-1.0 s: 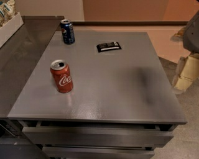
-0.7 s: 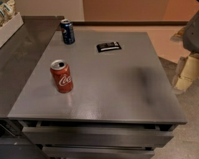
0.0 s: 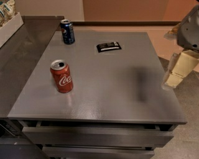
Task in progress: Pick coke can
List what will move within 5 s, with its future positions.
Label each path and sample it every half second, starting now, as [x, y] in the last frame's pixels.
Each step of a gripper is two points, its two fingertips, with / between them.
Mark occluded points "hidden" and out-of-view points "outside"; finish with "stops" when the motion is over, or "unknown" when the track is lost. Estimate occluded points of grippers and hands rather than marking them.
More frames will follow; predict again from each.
robot gripper: [166, 87]/[166, 37] [145, 82]/[148, 34] [125, 77]/[132, 31] [111, 75]/[118, 30] [101, 74]/[108, 31] [93, 77]/[98, 36] [87, 80]/[91, 40] [84, 81]/[88, 41] [76, 83]/[81, 43] [67, 86]/[71, 49] [62, 87]/[63, 54]

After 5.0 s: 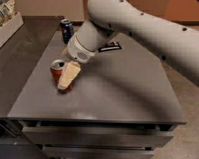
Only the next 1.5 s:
red Coca-Cola can: [62, 76] [61, 75] [61, 70] [62, 60]
robot gripper: [62, 87]/[63, 54] [60, 82]/[62, 58] [59, 76]/[61, 54] [61, 67]/[63, 42]

